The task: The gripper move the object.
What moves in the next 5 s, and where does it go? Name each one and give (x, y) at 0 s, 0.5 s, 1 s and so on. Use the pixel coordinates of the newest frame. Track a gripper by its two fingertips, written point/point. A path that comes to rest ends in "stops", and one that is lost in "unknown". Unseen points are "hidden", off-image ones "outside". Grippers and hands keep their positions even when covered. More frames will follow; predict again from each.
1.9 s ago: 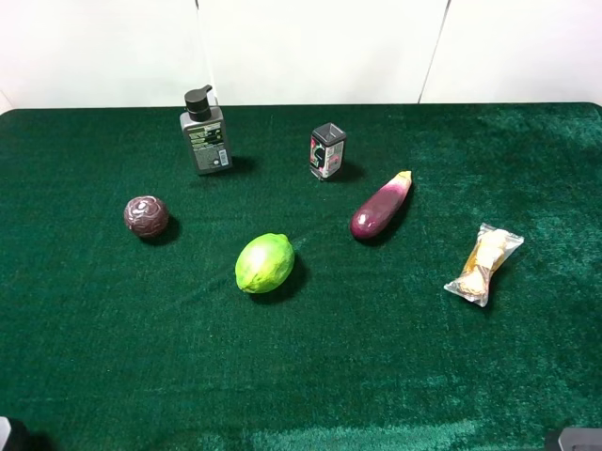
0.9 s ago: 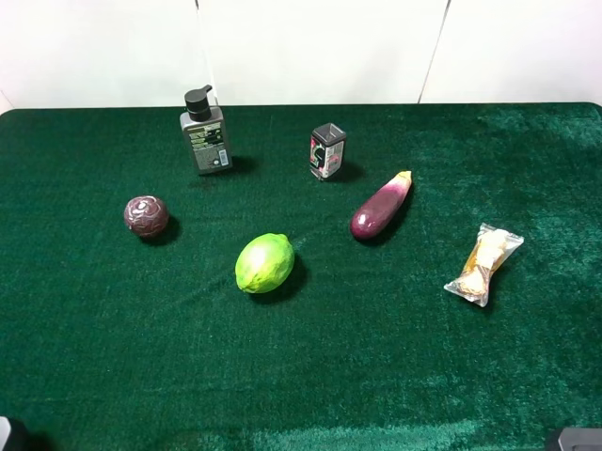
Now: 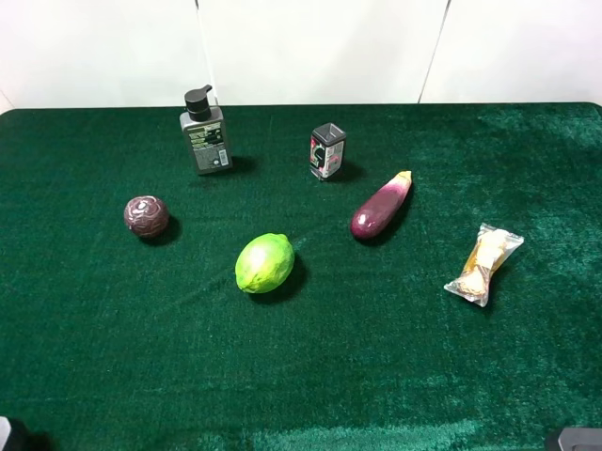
snack in clear plastic wrapper: (484, 264) (484, 264) (484, 264) (484, 264) (484, 264) (484, 264) (484, 264) (483, 263) (482, 262) (484, 249) (499, 218)
black robot gripper: outside (578, 180)/(600, 215) (536, 195)/(596, 229) (488, 215)/(568, 245) (457, 231)/(539, 258) (441, 247)/(515, 274) (436, 256)/(507, 283) (445, 258)/(501, 278) (459, 259)/(492, 271) (469, 250)/(488, 254) (484, 221)/(505, 225)

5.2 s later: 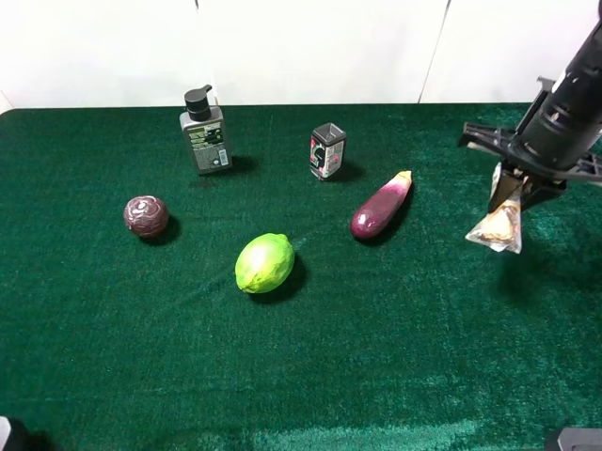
snack in clear plastic wrapper: (503, 209) (510, 173) (487, 142) (423, 150) (345, 177) (264, 200) (180, 220) (151, 235) (163, 257) (176, 264) (188, 267)
black robot gripper: (489, 212)/(511, 216) (495, 178)/(518, 180) (472, 147)/(497, 148) (409, 154)/(434, 153) (333, 179)/(358, 177) (253, 200)/(277, 199) (171, 218)/(193, 219) (141, 232)/(163, 235) (154, 254)/(173, 255) (166, 260)/(185, 260) (156, 266)/(206, 266)

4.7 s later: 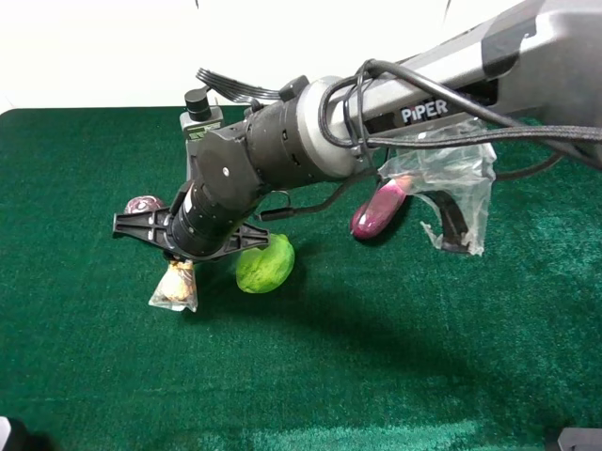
snack in clear plastic wrapper: (181, 267) (193, 267) stops
black robot gripper: (170, 263)/(190, 263) (145, 268)/(219, 268) (136, 260)/(218, 262) (138, 244)/(227, 243) (197, 212)/(292, 204) (269, 193)/(365, 177) (340, 133)/(443, 109) (386, 94)/(493, 65) outside outside outside

